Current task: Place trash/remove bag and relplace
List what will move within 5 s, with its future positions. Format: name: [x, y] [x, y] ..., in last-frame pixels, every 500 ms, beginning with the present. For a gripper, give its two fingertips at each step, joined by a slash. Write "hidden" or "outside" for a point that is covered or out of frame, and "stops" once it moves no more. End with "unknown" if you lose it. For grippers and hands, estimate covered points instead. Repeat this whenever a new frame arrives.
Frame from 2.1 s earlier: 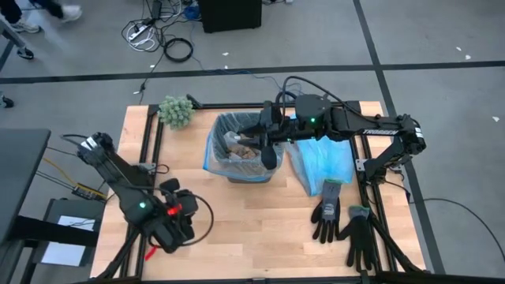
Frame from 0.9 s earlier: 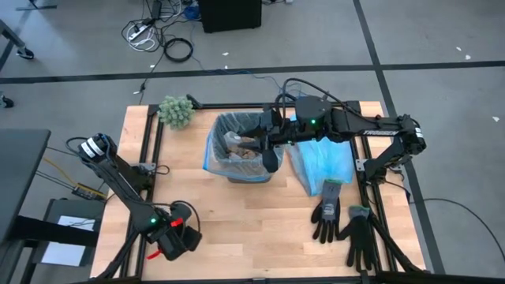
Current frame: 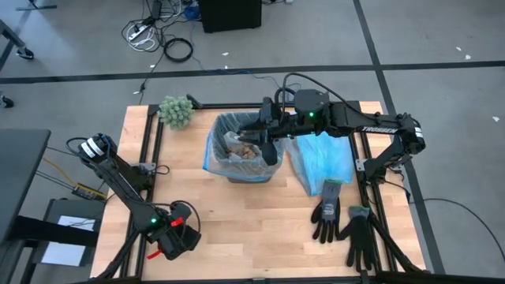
small white wrapper: hidden hidden hidden hidden hidden hidden hidden hidden [194, 177] [202, 153] [227, 132]
robot's left gripper: [184, 229]/[190, 233] [181, 221]/[186, 227] [161, 227]/[175, 238] [163, 234]/[176, 246] [163, 234]/[176, 244] [171, 234]/[175, 238] [178, 235]/[178, 235] [183, 223]/[183, 223] [197, 199]/[197, 199] [208, 155]/[208, 155] [234, 133]/[234, 133]
robot's right gripper: [238, 137]/[238, 128] [238, 136]/[238, 127] [238, 137]/[238, 128] [238, 140]/[238, 131] [238, 135]/[239, 127] [237, 128]/[238, 120] [237, 136]/[237, 127] [236, 129]/[237, 121] [236, 122]/[236, 114] [238, 122]/[239, 114] [257, 118]/[259, 111]

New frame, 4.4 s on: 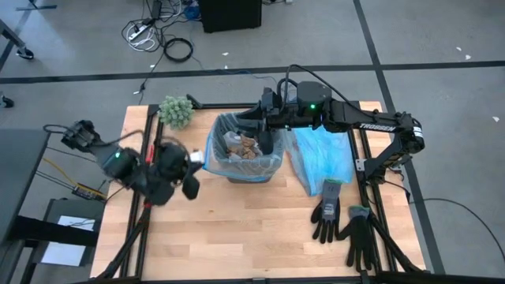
small white wrapper: [196, 158] [223, 132] [240, 133] [252, 145] [259, 152] [259, 152] [259, 152] [259, 152] [259, 152] [259, 152] hidden
robot's left gripper: [205, 163]/[205, 163] [232, 137]/[232, 137] [244, 140]/[245, 141] [234, 138]/[239, 146] [205, 156]/[210, 160] [197, 172]/[202, 173] [201, 167]/[206, 168] [206, 164]/[210, 165] [209, 164]/[211, 164] [212, 169]/[212, 169] [209, 152]/[209, 152]
robot's right gripper: [235, 124]/[236, 116] [255, 116]/[258, 109] [260, 122]/[263, 115] [261, 125]/[264, 118] [263, 127]/[265, 122] [264, 129]/[265, 126] [264, 128]/[265, 126] [264, 130]/[264, 127] [264, 131]/[264, 129] [264, 131]/[264, 129] [259, 127]/[260, 125]

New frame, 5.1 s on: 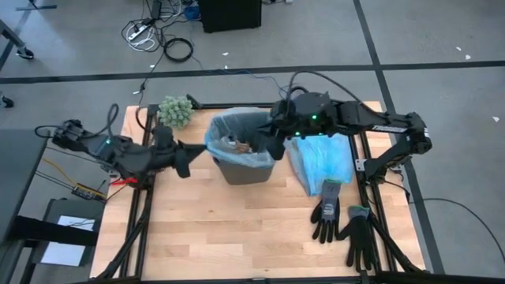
translucent trash bag with blue drawstring: [242, 138] [226, 144] [223, 132] [232, 138] [238, 140] [234, 135] [221, 118] [212, 126] [198, 130] [189, 127] [187, 126]
gray trash bin: [244, 148] [218, 151] [215, 135] [224, 145] [232, 155] [232, 155] [233, 155] [235, 155] [236, 154] [233, 152] [231, 151]
robot's left gripper: [208, 146]/[208, 146] [203, 106]/[203, 106] [202, 97]/[202, 97] [216, 107]/[216, 107] [217, 97]/[217, 97] [202, 90]/[202, 90] [164, 62]/[164, 62] [153, 108]/[153, 108] [112, 104]/[112, 104] [106, 99]/[106, 99] [107, 99]/[107, 99]
robot's right gripper: [256, 130]/[257, 128] [252, 130]/[253, 128] [255, 128]/[255, 126] [254, 131]/[254, 129] [253, 133]/[254, 131] [276, 110]/[277, 108] [264, 141]/[265, 138] [258, 135]/[259, 126] [250, 137]/[250, 129] [242, 124]/[242, 117] [240, 129]/[241, 121]

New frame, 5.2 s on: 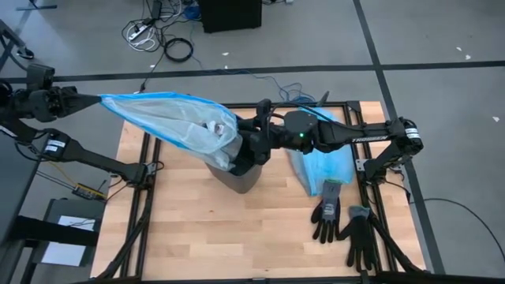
translucent trash bag with blue drawstring: [187, 126] [187, 125] [187, 125] [187, 125] [189, 125] [203, 123] [228, 117] [241, 107] [258, 108] [275, 109] [290, 114]
robot's left gripper: [107, 99]/[107, 99] [107, 97]/[107, 97] [107, 97]/[107, 97] [107, 97]/[107, 97] [108, 97]/[108, 97] [135, 106]/[135, 106] [185, 121]/[185, 121] [194, 114]/[194, 114] [193, 82]/[193, 82] [249, 81]/[249, 82] [279, 99]/[279, 99]
robot's right gripper: [236, 130]/[236, 122] [237, 120]/[237, 115] [236, 129]/[236, 126] [234, 130]/[234, 123] [231, 124]/[231, 123] [240, 102]/[240, 102] [264, 65]/[264, 65] [290, 42]/[290, 42] [313, 19]/[313, 19] [315, 27]/[315, 27] [309, 69]/[309, 69]

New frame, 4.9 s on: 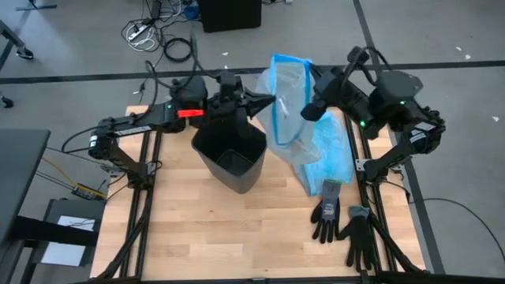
translucent trash bag with blue drawstring: [289, 110] [296, 132] [303, 138] [311, 135] [296, 133] [281, 131] [272, 129] [271, 127] [269, 117] [270, 104] [275, 111]
robot's left gripper: [276, 98]/[276, 98] [287, 106]/[287, 106] [300, 120]/[300, 120] [280, 90]/[282, 92] [255, 39]/[255, 39] [246, 59]/[246, 60] [234, 77]/[234, 77] [233, 78]/[234, 79] [236, 71]/[236, 71] [245, 63]/[245, 63] [248, 57]/[249, 58]
robot's right gripper: [311, 59]/[311, 59] [311, 95]/[311, 95] [301, 111]/[301, 111] [308, 92]/[308, 92] [300, 117]/[300, 117] [282, 127]/[284, 120] [287, 132]/[286, 123] [289, 126]/[287, 120] [291, 100]/[291, 100] [288, 64]/[288, 64] [296, 78]/[296, 78]

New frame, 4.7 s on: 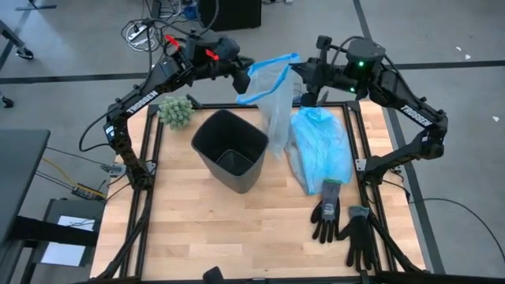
translucent trash bag with blue drawstring: [271, 101] [278, 117] [277, 121] [271, 112] [267, 101] [262, 97] [247, 98] [243, 97] [239, 95] [235, 97] [235, 103]
robot's left gripper: [253, 61]/[254, 62] [252, 57]/[253, 58] [282, 72]/[282, 73] [279, 69]/[283, 79] [273, 61]/[273, 61] [255, 47]/[255, 48] [221, 67]/[221, 67] [202, 64]/[206, 68] [201, 41]/[215, 51] [207, 50]/[221, 60] [219, 69]/[231, 79]
robot's right gripper: [288, 64]/[288, 64] [302, 86]/[302, 85] [294, 68]/[294, 68] [284, 61]/[284, 61] [285, 62]/[285, 62] [301, 105]/[304, 99] [292, 120]/[295, 115] [292, 126]/[294, 121] [296, 139]/[299, 136] [293, 144]/[297, 140] [285, 143]/[289, 139]

